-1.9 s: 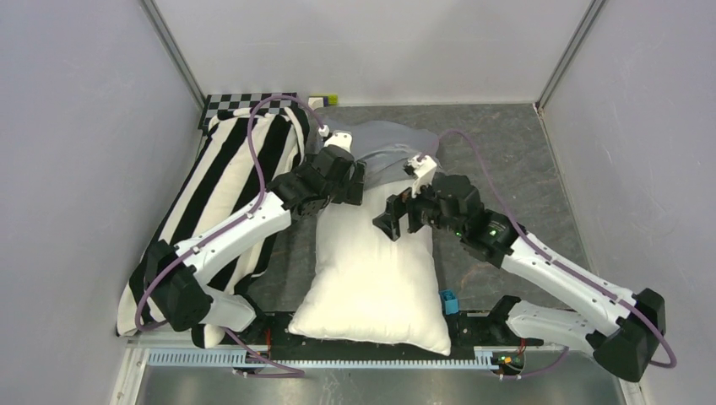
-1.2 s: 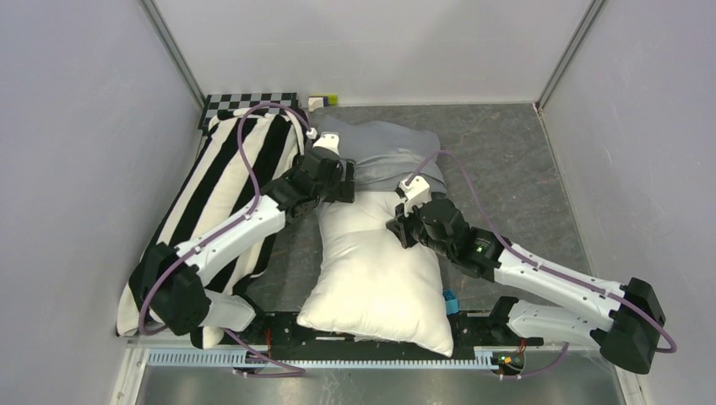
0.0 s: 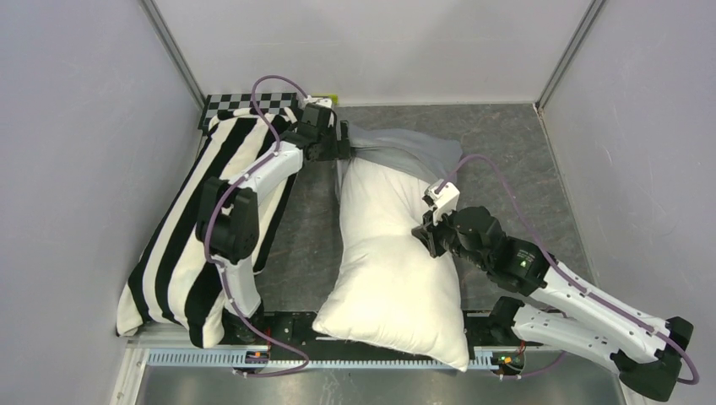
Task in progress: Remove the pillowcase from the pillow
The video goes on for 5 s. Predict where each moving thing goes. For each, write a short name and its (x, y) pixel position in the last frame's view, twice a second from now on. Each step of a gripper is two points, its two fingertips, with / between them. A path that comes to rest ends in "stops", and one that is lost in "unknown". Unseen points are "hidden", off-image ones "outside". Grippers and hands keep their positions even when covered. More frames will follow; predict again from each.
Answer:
white pillow: (396, 260) (415, 256) (421, 253) (426, 253) (412, 244) (402, 223) (393, 203) (386, 189) (379, 173) (371, 182) (382, 196)
grey pillowcase: (398, 156) (401, 153) (397, 154) (399, 155) (421, 153) (434, 131) (438, 102) (444, 84) (463, 62) (444, 72) (426, 91)
robot's left gripper: (320, 155)/(347, 153) (320, 154)/(346, 150) (316, 154)/(340, 146) (311, 171)/(338, 165) (310, 215)/(336, 209) (324, 215)/(346, 205) (352, 199)/(365, 184) (388, 179)/(395, 163) (411, 155)/(414, 138) (406, 148)/(410, 129) (385, 166)/(394, 147)
robot's right gripper: (414, 230)/(414, 230) (434, 217)/(434, 217) (450, 198)/(450, 198) (438, 198)/(438, 198) (430, 185)/(430, 185) (438, 147)/(438, 147) (451, 117)/(451, 117) (456, 88)/(456, 88) (433, 89)/(433, 89) (411, 92)/(411, 92) (436, 105)/(436, 105)

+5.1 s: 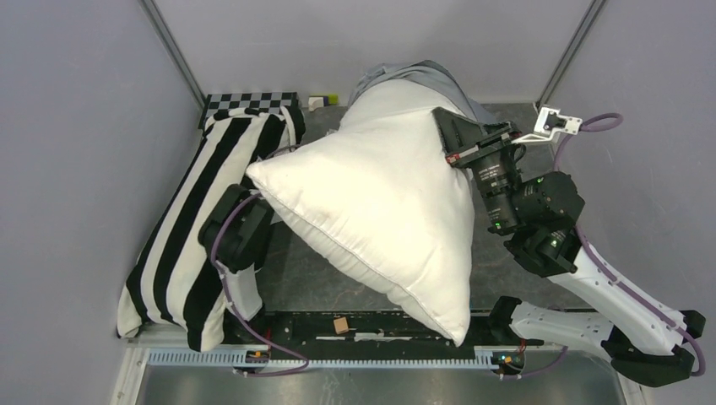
white pillow: (384, 197) (392, 214) (384, 244) (373, 271) (376, 273) (372, 271) (357, 276) (356, 271) (352, 273) (353, 272) (358, 269)
grey pillowcase: (424, 93) (440, 118) (416, 143) (383, 153) (384, 155) (384, 155) (371, 155) (359, 157) (362, 159) (359, 158) (348, 156)
robot's left gripper: (381, 169)/(391, 149) (326, 185)/(343, 171) (276, 183)/(304, 172) (311, 211)/(343, 212) (352, 223)/(387, 235) (361, 230)/(365, 230) (343, 231)/(343, 231) (339, 237)/(339, 237) stops
robot's right gripper: (440, 106)/(440, 106) (438, 130)/(438, 130) (384, 171)/(384, 171) (389, 192)/(420, 168) (432, 209)/(467, 196) (429, 206)/(463, 194) (434, 188)/(467, 178) (420, 148)/(450, 139) (425, 156)/(454, 146) (411, 190)/(436, 169) (405, 161)/(430, 144)

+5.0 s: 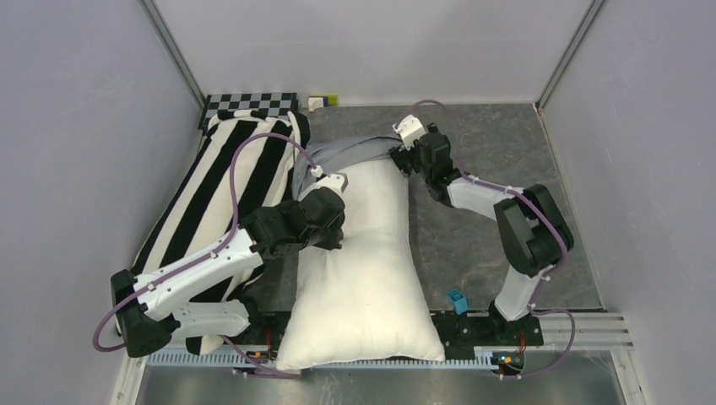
white pillow: (358, 269) (358, 264) (342, 271) (360, 204) (383, 174) (410, 170) stops
grey pillowcase: (347, 156) (347, 150) (415, 143) (496, 136) (529, 147) (528, 154) (534, 159) stops
black and white striped pillow: (216, 225) (216, 225) (216, 225) (216, 225) (216, 225) (216, 225) (216, 225) (215, 224) (212, 223) (207, 219) (204, 217)
robot's left gripper: (341, 236)/(341, 236) (343, 239)/(343, 239) (345, 226)/(345, 226) (373, 139)/(373, 139) (389, 131)/(389, 131) (389, 120)/(414, 121) (336, 164)/(368, 167) (291, 195)/(324, 198) (251, 192)/(283, 187) stops
robot's right gripper: (404, 156)/(430, 140) (407, 140)/(433, 130) (474, 120)/(502, 128) (566, 101)/(591, 126) (539, 159)/(566, 180) (523, 175)/(552, 193) (497, 177)/(528, 184) (491, 203)/(523, 208) (484, 202)/(517, 204) (476, 199)/(509, 197) (477, 198)/(510, 196)

